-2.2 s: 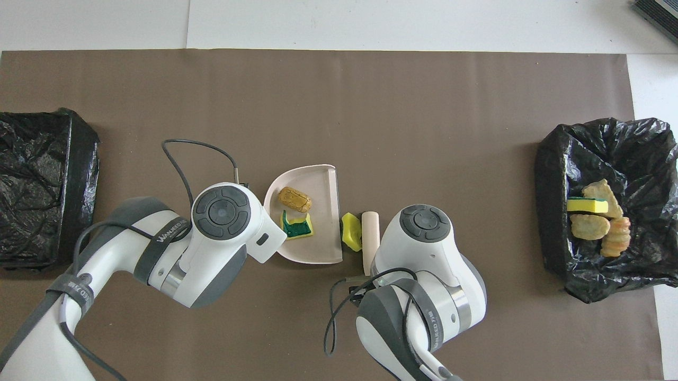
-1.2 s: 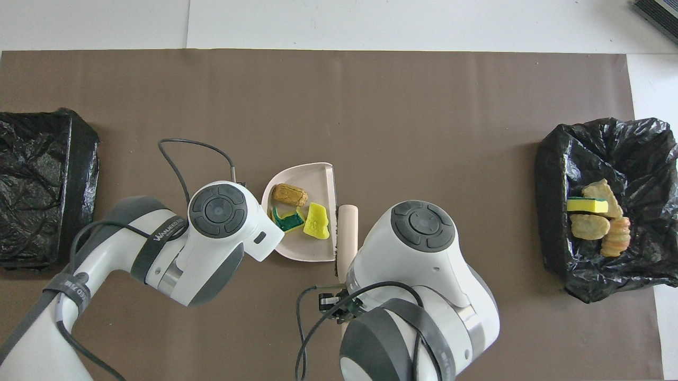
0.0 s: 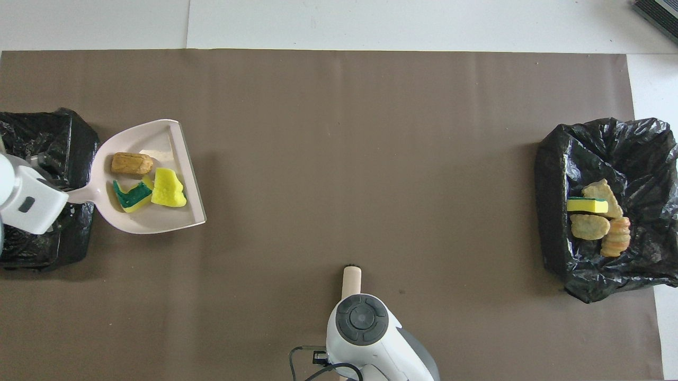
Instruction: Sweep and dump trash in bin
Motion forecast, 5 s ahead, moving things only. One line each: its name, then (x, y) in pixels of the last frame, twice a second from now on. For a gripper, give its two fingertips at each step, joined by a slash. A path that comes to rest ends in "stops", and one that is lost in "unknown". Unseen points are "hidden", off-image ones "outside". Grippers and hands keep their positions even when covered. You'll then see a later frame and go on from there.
beige dustpan: (144, 180) (36, 176) (0, 182) (0, 182) hidden hidden hidden hidden hidden (0, 182) (77, 164)
golden-brown food piece: (131, 163) (12, 162) hidden hidden (0, 178) (44, 177) (44, 177) (44, 177) (44, 177) (44, 177) hidden
green and yellow sponge: (132, 195) (18, 198) (0, 203) hidden hidden hidden hidden hidden (20, 188) stops
yellow sponge piece: (167, 188) (54, 184) hidden hidden (0, 199) (5, 212) (1, 214) (0, 214) (0, 214) hidden (0, 214)
robot's left gripper: (70, 205)/(66, 190) outside outside outside outside outside outside outside outside outside outside
robot's right gripper: (355, 366)/(344, 365) (358, 368)/(347, 367) (374, 343)/(338, 346) (412, 284)/(366, 289) (454, 238)/(406, 244) (511, 223)/(457, 228) (519, 219)/(465, 223) (569, 222)/(509, 223) (657, 246)/(587, 241) outside/(638, 229) outside/(637, 228)

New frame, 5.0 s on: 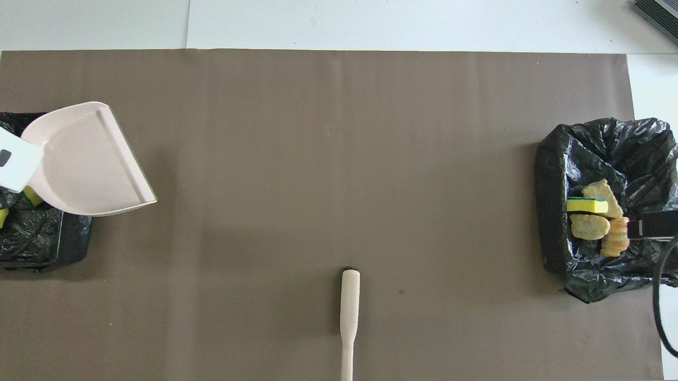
beige dustpan: (78, 164) (177, 154) (282, 150) (322, 139) (340, 145) stops
robot's left gripper: (2, 192)/outside (137, 198)/(125, 187) (269, 202)/(255, 197) (328, 182)/(314, 182) (346, 185)/(333, 185) (338, 178)/(299, 170) (288, 176)/(244, 169) (200, 176)/(148, 166) (103, 184)/(40, 172) (48, 183)/outside (52, 178)/outside
robot's right gripper: outside/(637, 228) outside/(655, 215) outside/(650, 214) outside/(644, 203) outside/(633, 205) outside/(644, 207) outside/(645, 207) stops

